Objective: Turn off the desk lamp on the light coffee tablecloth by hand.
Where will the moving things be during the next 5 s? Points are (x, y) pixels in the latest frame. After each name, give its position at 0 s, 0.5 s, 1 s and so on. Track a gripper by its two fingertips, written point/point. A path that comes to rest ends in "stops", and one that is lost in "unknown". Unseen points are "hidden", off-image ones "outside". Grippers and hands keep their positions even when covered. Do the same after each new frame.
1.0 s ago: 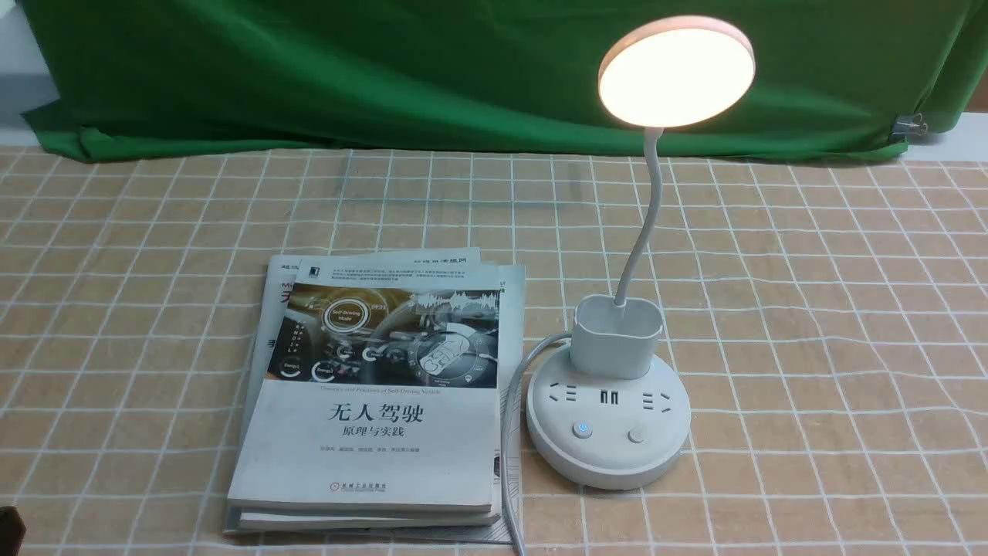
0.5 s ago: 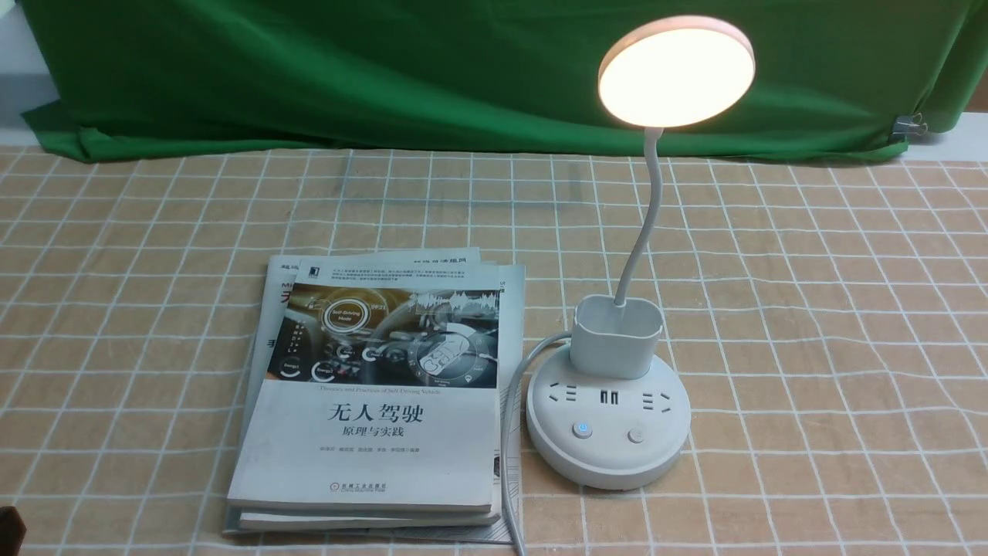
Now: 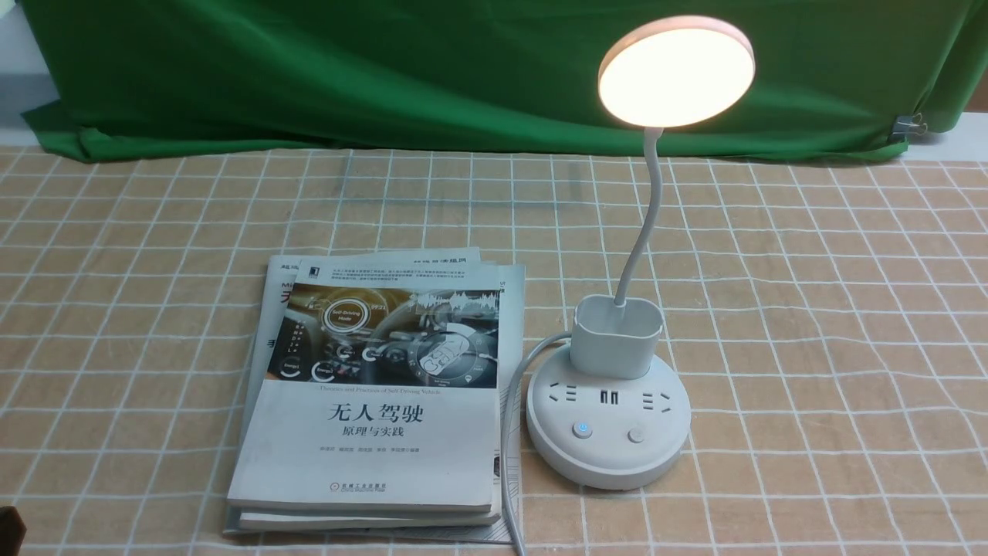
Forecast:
robot's right gripper: outside outside outside (815, 447)/(820, 446) (642, 419)/(646, 417) (632, 427)/(636, 426) (632, 427)/(636, 425) (634, 425)/(638, 423) (636, 417)/(640, 414) (633, 429)/(638, 427) (660, 421)/(664, 419)

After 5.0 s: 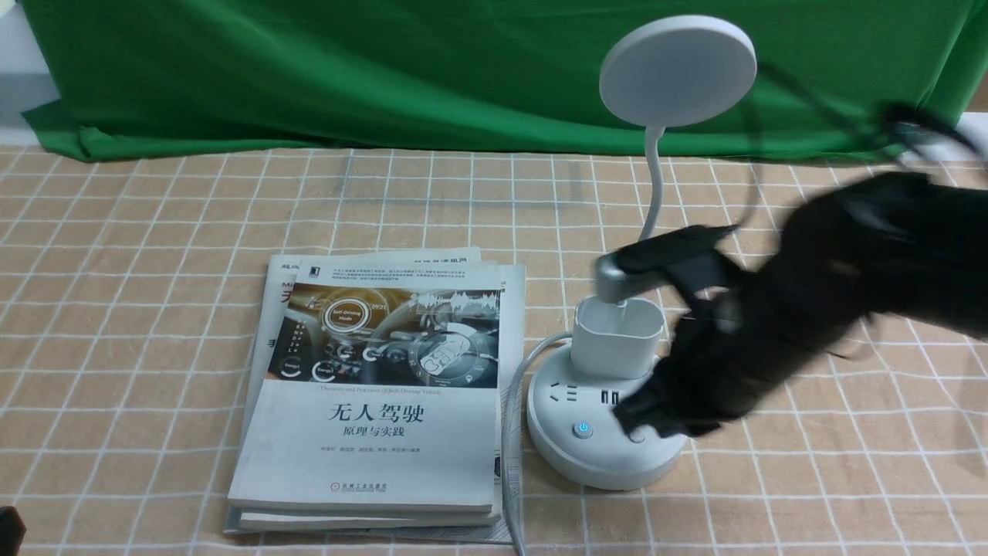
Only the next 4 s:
robot's right gripper: (660, 421)/(664, 419) (772, 486)/(780, 482) (813, 393)/(819, 390) outside outside outside outside stops

